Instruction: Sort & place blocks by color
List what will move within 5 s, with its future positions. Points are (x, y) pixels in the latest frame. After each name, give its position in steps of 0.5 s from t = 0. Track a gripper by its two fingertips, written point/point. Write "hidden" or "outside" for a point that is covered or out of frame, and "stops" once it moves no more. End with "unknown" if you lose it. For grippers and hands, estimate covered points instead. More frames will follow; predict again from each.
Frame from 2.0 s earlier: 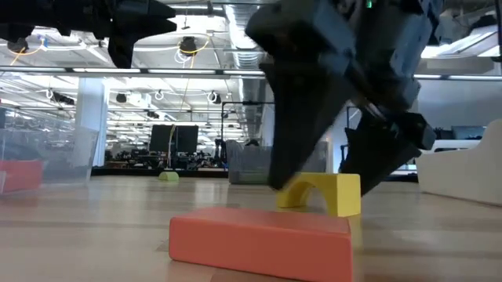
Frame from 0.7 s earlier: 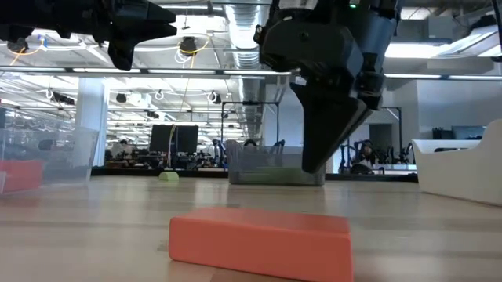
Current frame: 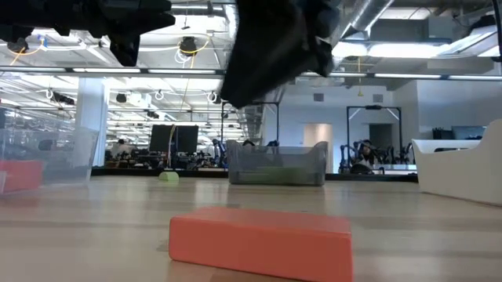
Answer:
robot's left gripper: (174, 18)/(171, 7) (173, 15)/(169, 3) (169, 20)/(163, 9) (165, 18)/(158, 6) (165, 23)/(158, 11) (164, 29)/(158, 17) (164, 33)/(157, 21) (163, 33)/(157, 21) (163, 34)/(157, 22) (91, 33)/(70, 15) outside
robot's right gripper: (226, 97)/(239, 106) outside/(146, 19) outside outside outside outside outside outside outside outside/(105, 63) outside

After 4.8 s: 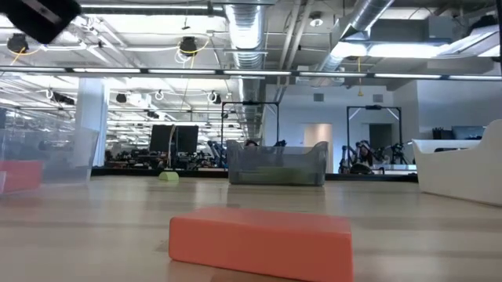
robot's right gripper: outside outside outside outside outside outside outside outside outside/(190, 4) outside/(189, 11) outside/(189, 15)

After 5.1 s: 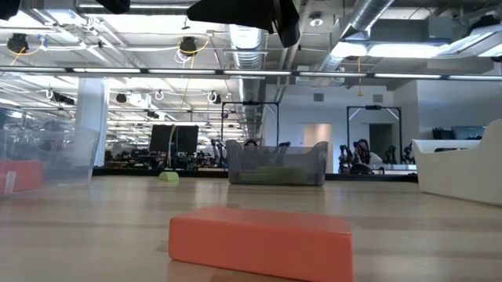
robot's right gripper: outside/(190, 16) outside/(194, 26) outside/(194, 29) outside/(194, 29) outside/(194, 29) outside/(194, 29) outside/(192, 38) outside/(184, 21) outside/(177, 11) outside outside/(179, 16)

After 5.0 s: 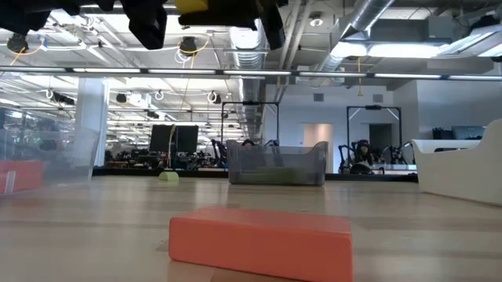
yellow block: (191, 3) (296, 13) (424, 61) (466, 107) hidden hidden hidden hidden hidden hidden hidden
red rectangular block: (261, 244) (261, 244) (261, 244) (261, 244) (261, 244) (261, 244) (261, 244) (261, 244) (261, 244) (261, 244) (269, 236)
robot's right gripper: outside/(179, 16) (275, 29)/(285, 40) (416, 82)/(427, 83) (465, 127)/(478, 131) (488, 136)/outside outside/(391, 25) outside outside/(279, 5) (232, 62)/(255, 101) (270, 269)/(283, 222) (312, 270)/(315, 241)

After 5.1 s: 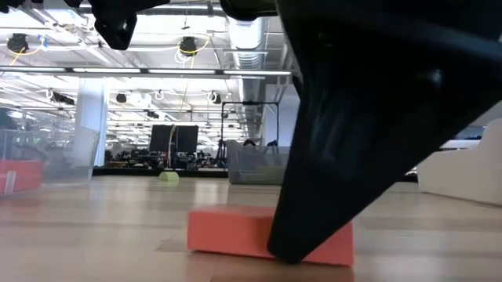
red rectangular block: (271, 234) (229, 2) hidden hidden hidden (130, 14) (45, 82) (10, 147) (27, 180) stops
robot's left gripper: outside outside outside outside outside outside (54, 92)/(47, 87) (29, 126)/outside (107, 71)/(98, 66) (128, 33)/(120, 20) (139, 53)/(138, 45)
robot's right gripper: (311, 256)/(313, 237) (219, 2)/(235, 16) outside outside outside outside outside outside outside/(218, 8) (193, 57)/(209, 65) (198, 73)/(209, 77)

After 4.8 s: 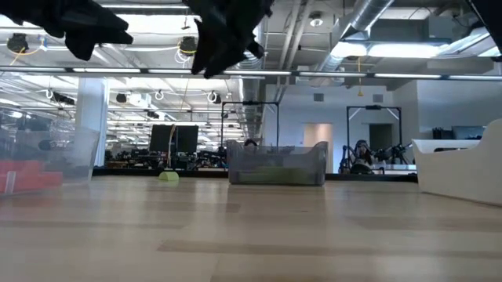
green half-round block: (169, 176) (169, 176) (169, 176) (169, 176) (169, 176) (169, 176) (168, 177) (166, 177) (173, 172) (236, 122) (253, 146)
robot's left gripper: (132, 39)/(128, 29) (151, 77)/(152, 73) (163, 114)/(166, 110) (166, 143)/(169, 148) (172, 153)/(160, 162) (178, 164)/(159, 171) (171, 176)/(155, 181) (165, 179)/(156, 181) (167, 174)/(163, 174) (245, 102)/(243, 100) (253, 118)/(252, 118)
robot's right gripper: (193, 72)/(205, 77) (216, 71)/(224, 75) (235, 95)/(241, 99) (275, 64)/(279, 73) (287, 53)/(289, 62) (287, 52)/(289, 62) (288, 52)/(289, 62) (287, 52)/(289, 62) (288, 50)/(290, 61) (295, 39)/(297, 53) (300, 32)/(302, 47)

